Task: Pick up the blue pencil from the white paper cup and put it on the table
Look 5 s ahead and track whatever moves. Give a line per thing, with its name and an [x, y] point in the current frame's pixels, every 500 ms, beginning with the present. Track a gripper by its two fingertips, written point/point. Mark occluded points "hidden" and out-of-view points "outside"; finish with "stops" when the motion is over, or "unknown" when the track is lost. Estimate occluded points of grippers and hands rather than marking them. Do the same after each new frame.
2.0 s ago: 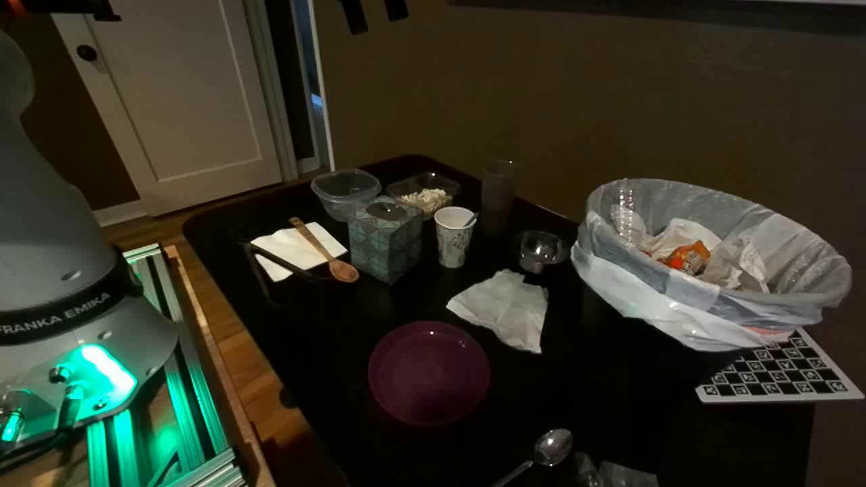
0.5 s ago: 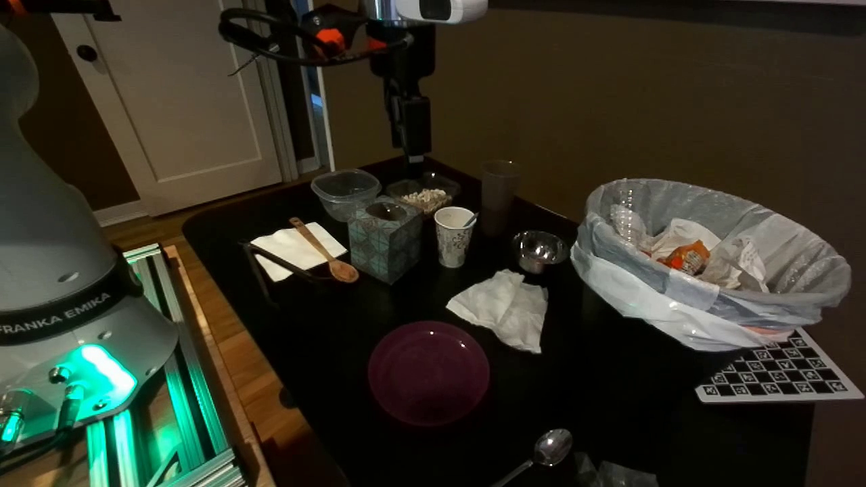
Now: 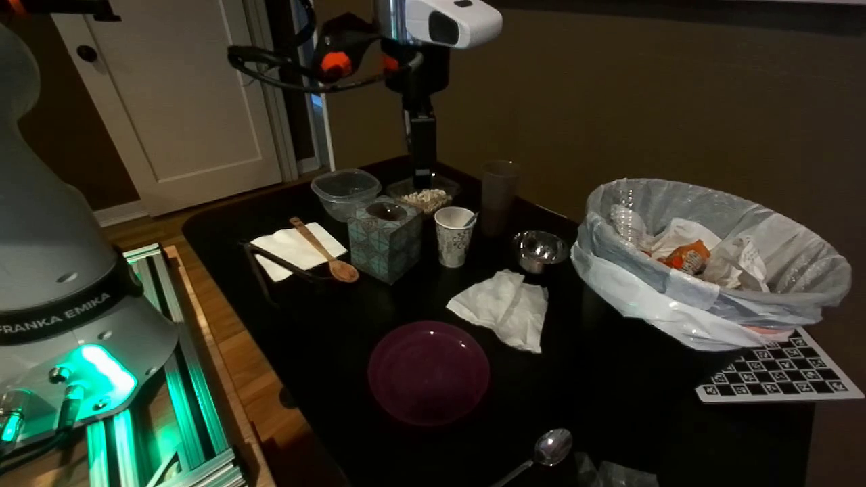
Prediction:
gripper: [423, 187]/[415, 154] [452, 219]/[457, 182] [463, 232]/[473, 197] [469, 237]/[480, 205] [472, 237]/[486, 207] [471, 232]/[486, 206] [472, 231]/[485, 208] [471, 230]/[483, 209] [471, 229]/[481, 210] [469, 226]/[478, 209] [465, 227]/[471, 215]

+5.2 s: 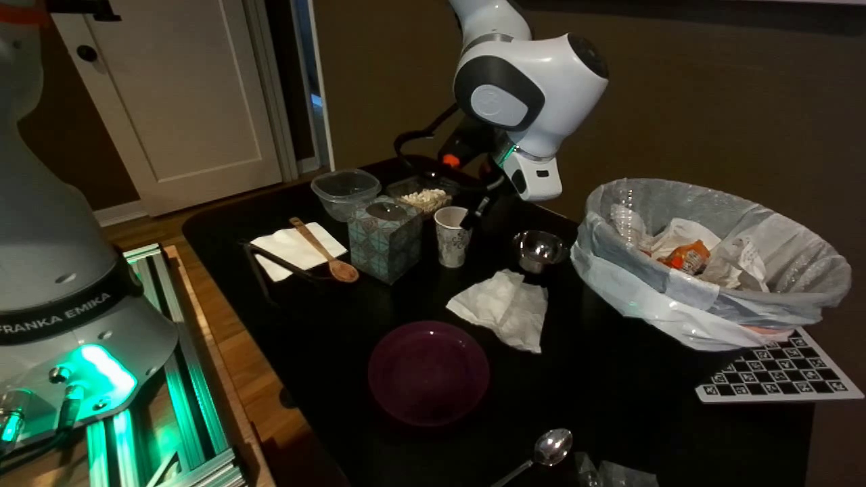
blue pencil: [460, 234] [459, 235] [458, 236] [456, 236] [453, 235] [449, 234] [455, 219] [461, 198] [467, 188] [468, 201] [469, 215]
gripper: [464, 228]/[471, 216] [464, 228]/[469, 219] [465, 227]/[469, 220] [464, 226]/[467, 220] [463, 222]/[465, 219] [463, 221]/[464, 218] [467, 205]/[469, 202] [472, 182]/[473, 180] [481, 152]/[481, 149] [485, 159]/[485, 156] [472, 191]/[472, 188]

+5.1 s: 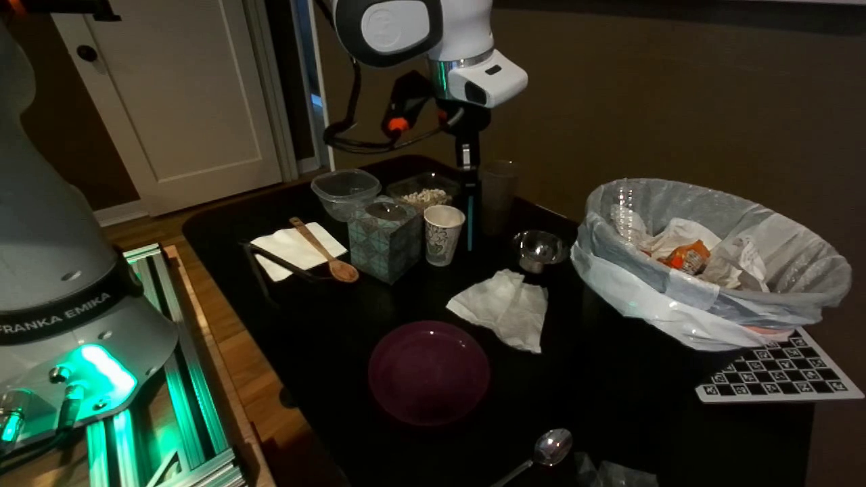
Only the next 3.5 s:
blue pencil: [470, 216] [464, 225] [468, 237] [468, 248] [440, 269] [412, 285] stops
gripper: [472, 193]/[472, 190] [466, 207]/[466, 203] [466, 220]/[466, 217] [470, 234]/[469, 220] [466, 245]/[463, 213] [469, 246]/[467, 214] [500, 238]/[497, 204] [506, 230]/[501, 199]

